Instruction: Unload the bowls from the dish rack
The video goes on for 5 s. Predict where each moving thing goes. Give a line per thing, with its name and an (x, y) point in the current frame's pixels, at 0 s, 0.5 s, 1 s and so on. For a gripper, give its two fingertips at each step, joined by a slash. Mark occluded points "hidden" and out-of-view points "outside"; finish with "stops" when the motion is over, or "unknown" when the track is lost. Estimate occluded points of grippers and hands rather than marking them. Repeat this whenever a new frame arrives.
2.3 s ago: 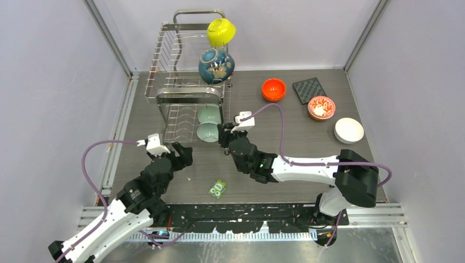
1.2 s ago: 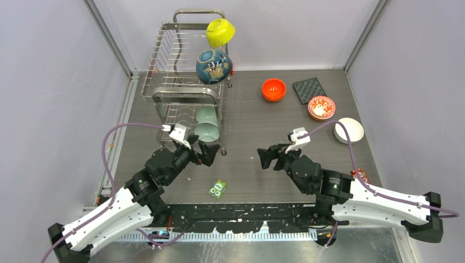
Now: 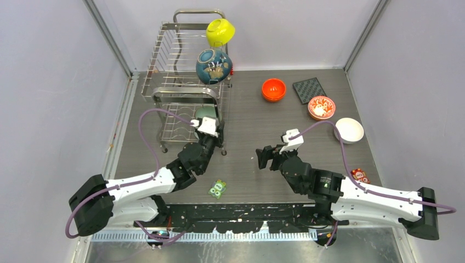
metal dish rack: (187, 83) (185, 85) (180, 91) (180, 93) (179, 93) (185, 93) (192, 94) (199, 94) (202, 94) (198, 96) (197, 97)
yellow bowl: (220, 33) (220, 36) (220, 48) (220, 49) (221, 50) (228, 54) (237, 57) (246, 62) (247, 71) (241, 80) (239, 84)
dark blue patterned bowl: (214, 66) (207, 70) (196, 82) (196, 84) (195, 85) (199, 86) (203, 87) (205, 88) (200, 91) (188, 94) (184, 94)
pale green bowl: (206, 132) (201, 133) (191, 140) (190, 141) (189, 142) (190, 141) (192, 141) (192, 140) (188, 138) (182, 137) (180, 136)
pale green bowl: (207, 116) (203, 117) (198, 126) (198, 127) (198, 128) (201, 128) (204, 128) (207, 128) (205, 129) (200, 131) (198, 131)
robot's left gripper: (218, 119)/(223, 121) (210, 124)/(212, 125) (192, 138)/(194, 138) (191, 140)/(193, 141) (191, 141)/(193, 141) (190, 141)/(192, 142) (188, 141)/(191, 141) (186, 138)/(189, 138) (171, 135)/(175, 134) (157, 135)/(162, 133) (154, 130)/(158, 128)
robot's right gripper: (258, 149)/(277, 145) (252, 140)/(271, 136) (246, 104)/(264, 104) (233, 77)/(249, 74) (227, 76)/(242, 72) (230, 69)/(235, 68) (240, 75)/(245, 74) (256, 83)/(262, 82) (259, 96)/(265, 95) (253, 107)/(259, 106) (253, 111)/(259, 111)

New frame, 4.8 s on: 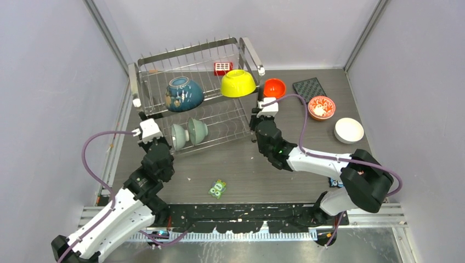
yellow bowl: (238, 84) (239, 84) (239, 87) (237, 91) (236, 95) stops
dark blue patterned bowl: (184, 94) (185, 94) (184, 95) (181, 99) (179, 100) stops
robot's left gripper: (153, 132)/(158, 131) (154, 128)/(158, 127) (154, 130)/(158, 128) (153, 141)/(170, 136) (152, 150)/(175, 145) (151, 158)/(173, 152) (148, 159)/(168, 152) (148, 159)/(167, 151) (148, 159)/(168, 151) stops
robot's right gripper: (252, 110)/(258, 110) (254, 113)/(260, 113) (254, 114)/(260, 113) (239, 122)/(257, 118) (242, 138)/(262, 130) (262, 135)/(279, 132) (252, 110)/(253, 116) (248, 101)/(245, 112) (242, 101)/(241, 109) (242, 102)/(241, 108) (240, 102)/(239, 105)

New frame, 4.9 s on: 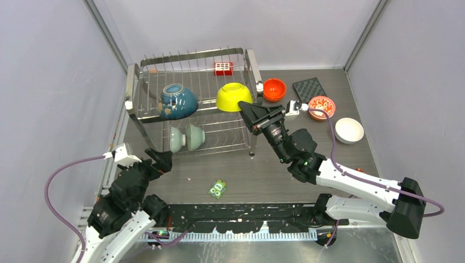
yellow bowl: (235, 97) (235, 97) (237, 96) (236, 94) (245, 90) (254, 85) (263, 81) (262, 112) (250, 143) (238, 173) (242, 182)
robot's left gripper: (152, 159)/(170, 151) (153, 159)/(171, 152) (153, 160)/(171, 152) (153, 160)/(171, 153) (152, 161)/(171, 153) (150, 162)/(169, 154) (145, 157)/(166, 150) (162, 152)/(184, 152) (182, 159)/(200, 164) (184, 171)/(199, 175) (187, 175)/(205, 177)
robot's right gripper: (240, 102)/(239, 105) (240, 103)/(239, 104) (240, 102)/(240, 102) (236, 100)/(236, 100) (236, 93)/(236, 93) (238, 79)/(238, 79) (259, 93)/(259, 92) (272, 141)/(272, 141) (253, 184)/(253, 183) (244, 192)/(244, 191) (248, 198)/(248, 198)

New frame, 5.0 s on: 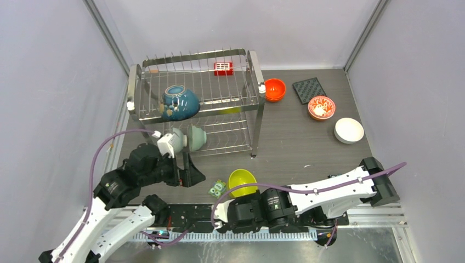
yellow bowl: (242, 183) (245, 185) (246, 186) (246, 187) (244, 187) (240, 185) (226, 181) (222, 180) (222, 179) (226, 179) (241, 178)
robot's left gripper: (188, 175)/(205, 177) (205, 180)/(225, 189) (215, 174)/(236, 180) (224, 178)/(239, 183) (232, 182)/(234, 182) (228, 181)/(229, 181) (214, 176)/(215, 176) (209, 176)/(210, 176) (209, 176)/(210, 176) (208, 176)/(208, 176) (195, 174)/(216, 175)
robot's right gripper: (248, 199)/(248, 198) (251, 199)/(251, 199) (254, 204)/(254, 203) (254, 200)/(254, 199) (253, 198)/(253, 198) (251, 210)/(245, 191) (235, 193)/(251, 170) (236, 167)/(255, 165) (231, 171)/(241, 170) (233, 175)/(236, 175) (238, 176)/(239, 176)

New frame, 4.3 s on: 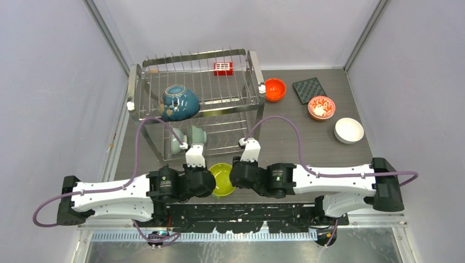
yellow bowl: (222, 179) (236, 179) (250, 178) (273, 151) (282, 127) (285, 118) stops
robot's left gripper: (208, 176)/(209, 176) (201, 175)/(213, 176) (187, 173)/(209, 174) (184, 175)/(205, 177) (182, 176)/(203, 177) (180, 175)/(201, 176) (178, 175)/(199, 175) (174, 175)/(196, 175) (169, 173)/(191, 173) (204, 173)/(226, 188) (213, 147)/(233, 160)
robot's right gripper: (231, 174)/(237, 173) (235, 176)/(236, 176) (256, 176)/(257, 176) (288, 155)/(289, 155) (298, 131)/(298, 132) (297, 122)/(297, 123) (295, 122)/(298, 124) (292, 120)/(301, 126) (303, 101)/(317, 112) (303, 119)/(317, 129) (298, 125)/(312, 134)

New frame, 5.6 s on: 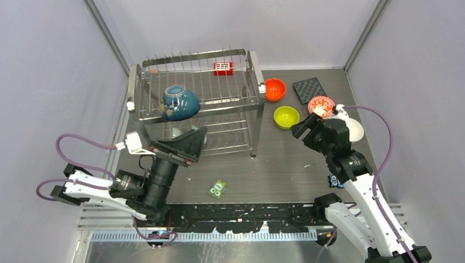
robot's left gripper: (196, 129)/(206, 127) (176, 124)/(181, 115) (175, 125)/(179, 117) (178, 123)/(181, 117) (177, 121)/(180, 116) (179, 117)/(180, 114) (181, 116)/(182, 112) (185, 114)/(185, 112) (183, 114)/(182, 113) (185, 113)/(184, 113) (185, 110)/(184, 110)

